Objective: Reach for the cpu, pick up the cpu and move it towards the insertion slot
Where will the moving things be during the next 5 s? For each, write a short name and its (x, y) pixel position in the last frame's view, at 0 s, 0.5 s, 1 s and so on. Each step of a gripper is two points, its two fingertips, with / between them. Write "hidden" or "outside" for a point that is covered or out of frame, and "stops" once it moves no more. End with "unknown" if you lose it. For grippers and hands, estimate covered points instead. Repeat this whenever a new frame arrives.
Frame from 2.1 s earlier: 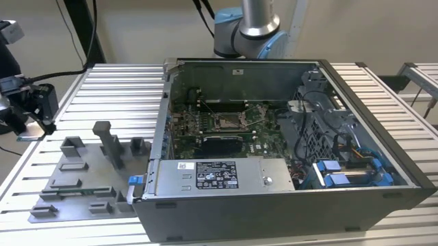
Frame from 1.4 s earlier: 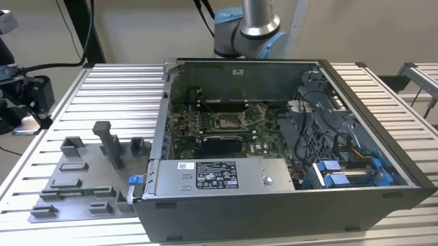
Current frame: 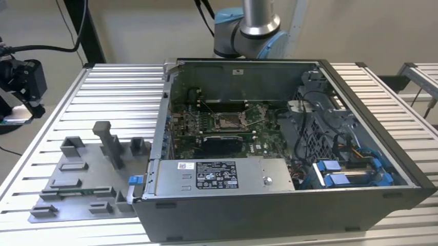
square silver CPU: (17, 115) (17, 115) (17, 115) (20, 115) (30, 114) (40, 114) (51, 113) (61, 113) (71, 113) (81, 113) (92, 112)
gripper: (26, 117)/(26, 117) (26, 117)/(26, 117) (26, 117)/(26, 117) (29, 117)/(29, 117) (38, 117)/(38, 117) (48, 117)/(48, 117) (58, 117)/(58, 117) (67, 116)/(67, 116) (77, 116)/(77, 116) (88, 116)/(88, 116) (99, 116)/(99, 116)

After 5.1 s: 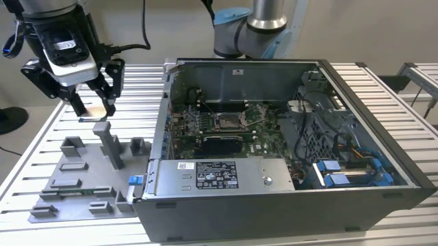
square silver CPU: (94, 112) (104, 112) (114, 111) (126, 111) (135, 111) (142, 111) (151, 110) (160, 110) (174, 110) (188, 109) (203, 109)
gripper: (101, 116)/(101, 116) (110, 116)/(110, 116) (120, 116)/(120, 116) (132, 116)/(132, 116) (141, 115)/(141, 115) (146, 115)/(146, 115) (155, 115)/(155, 115) (167, 115)/(167, 115) (179, 115)/(179, 115) (191, 115)/(191, 115) (203, 114)/(203, 114)

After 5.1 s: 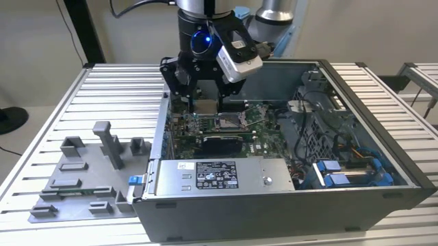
square silver CPU: (205, 109) (216, 108) (230, 107) (240, 107) (251, 107) (255, 107) (255, 107) (254, 105) (253, 103) (249, 100) (246, 97)
gripper: (206, 114)/(206, 114) (217, 114)/(217, 114) (229, 114)/(229, 114) (241, 114)/(241, 114) (252, 114)/(252, 114) (254, 114)/(254, 114) (254, 114)/(254, 114) (254, 113)/(254, 113) (253, 110)/(253, 110) (251, 107)/(251, 107) (246, 104)/(246, 104)

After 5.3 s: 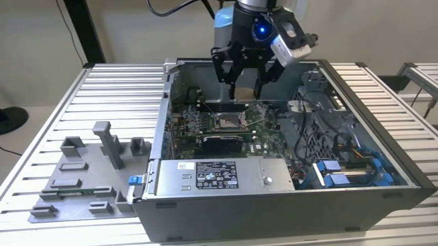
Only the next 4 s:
square silver CPU: (244, 95) (243, 91) (241, 86) (239, 82) (237, 77) (236, 75) (235, 72) stops
gripper: (244, 102)/(244, 102) (242, 97)/(242, 97) (240, 90)/(240, 90) (238, 87)/(238, 87) (237, 83)/(237, 83) (236, 80)/(236, 80) (235, 77)/(235, 77) stops

